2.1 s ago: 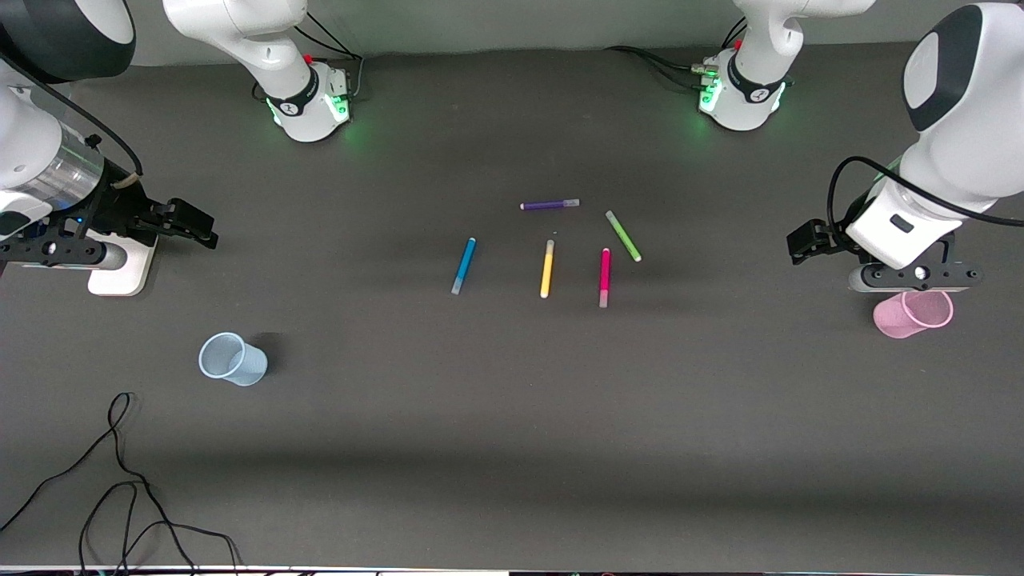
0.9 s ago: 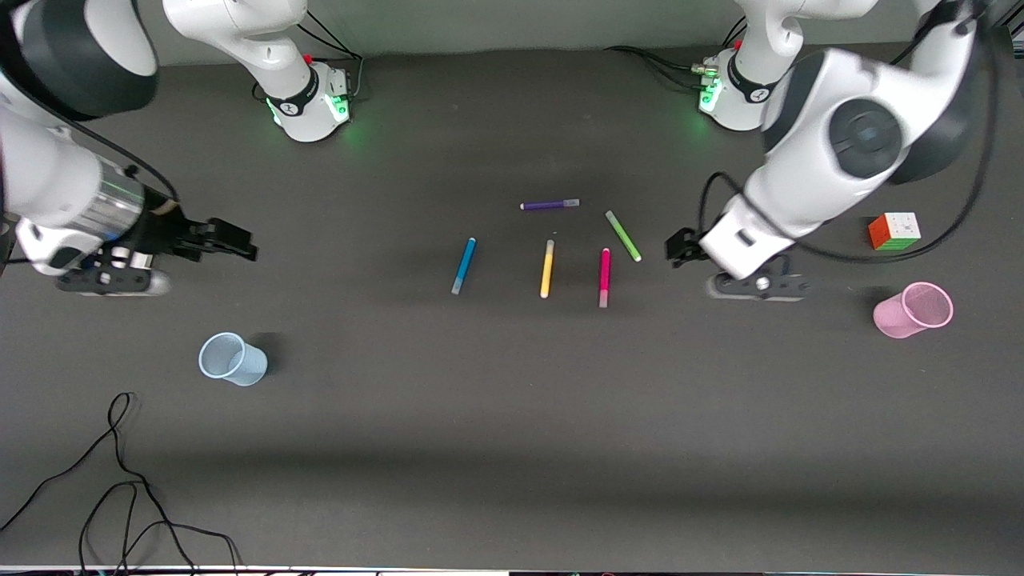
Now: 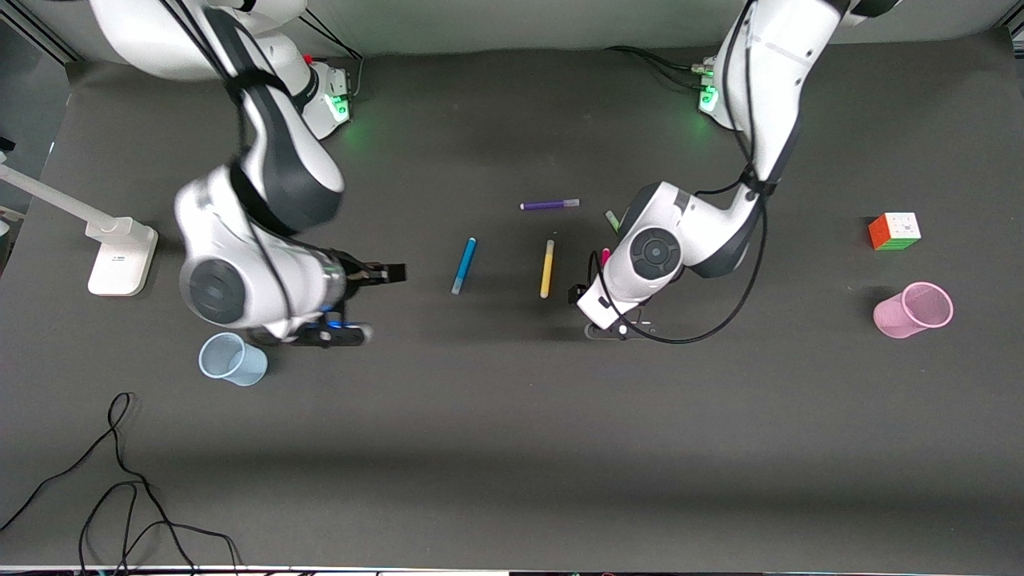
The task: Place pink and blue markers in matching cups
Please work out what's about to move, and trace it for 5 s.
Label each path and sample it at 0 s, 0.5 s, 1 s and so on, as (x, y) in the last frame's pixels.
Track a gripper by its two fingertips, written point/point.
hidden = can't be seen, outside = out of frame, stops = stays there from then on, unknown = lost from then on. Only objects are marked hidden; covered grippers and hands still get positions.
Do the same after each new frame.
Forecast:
blue marker: (464, 266) (464, 266) (464, 266) (464, 266) (464, 266) hidden hidden (374, 326) (215, 349) (175, 363) (179, 373)
pink marker: (605, 277) hidden hidden hidden hidden hidden hidden (839, 255) (903, 283) (925, 300) (932, 309)
robot's left gripper: (580, 302)/(622, 302) (580, 282)/(619, 283) (588, 275)/(619, 276) (598, 279)/(612, 281) (602, 285)/(610, 286) (647, 274)/(656, 274) (740, 260)/(751, 260) (833, 256)/(845, 257) (903, 273)/(914, 276) (932, 291)/(942, 298) (934, 305)/(941, 314)
robot's right gripper: (351, 271)/(398, 270) (397, 275)/(438, 275) (416, 269)/(456, 268) (433, 272)/(472, 271) (438, 276)/(474, 276) (455, 274)/(464, 274) (458, 290)/(465, 291) (378, 341)/(387, 343) (182, 357)/(192, 361) (139, 373)/(149, 375) (164, 381)/(173, 382)

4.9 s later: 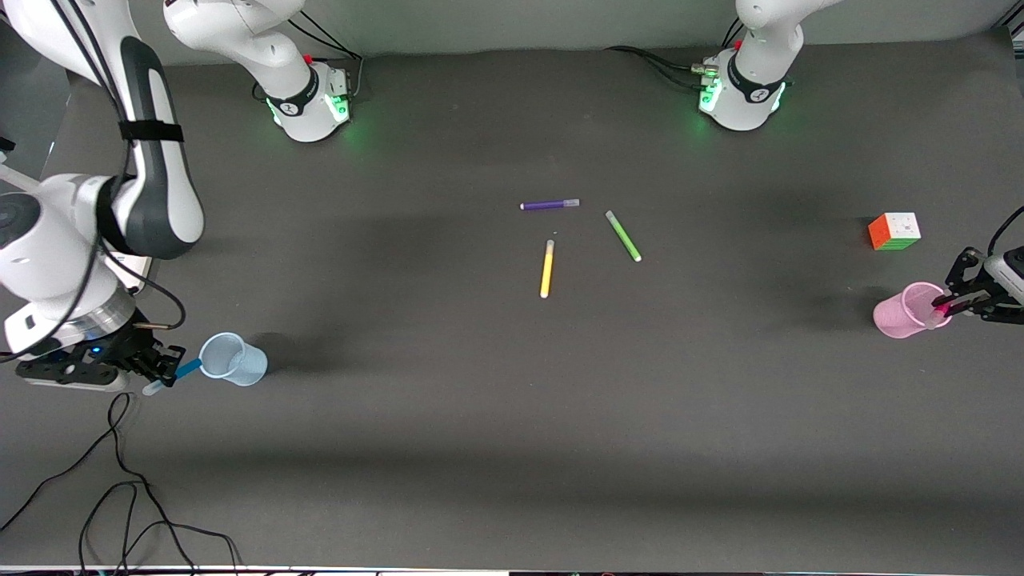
blue marker: (176, 374) (190, 367) (205, 359) (226, 361) stops
pink marker: (933, 309) (928, 309) (922, 309) (917, 306) stops
robot's left gripper: (936, 304)/(944, 312) (929, 308)/(935, 316) (916, 311)/(920, 319) (912, 296)/(916, 305) (907, 298)/(912, 306) (915, 291)/(928, 316) (926, 284)/(950, 329) (969, 282)/(1004, 332) (963, 240)/(1019, 286) (907, 238)/(970, 269) (842, 235)/(909, 251)
robot's right gripper: (161, 381)/(171, 382) (184, 370)/(193, 370) (196, 363)/(205, 363) (190, 363)/(210, 364) (167, 363)/(216, 365) (130, 342)/(184, 344) (86, 300)/(146, 300) (90, 288)/(149, 287) (59, 258)/(116, 257) (105, 259)/(162, 253) (105, 263)/(163, 258)

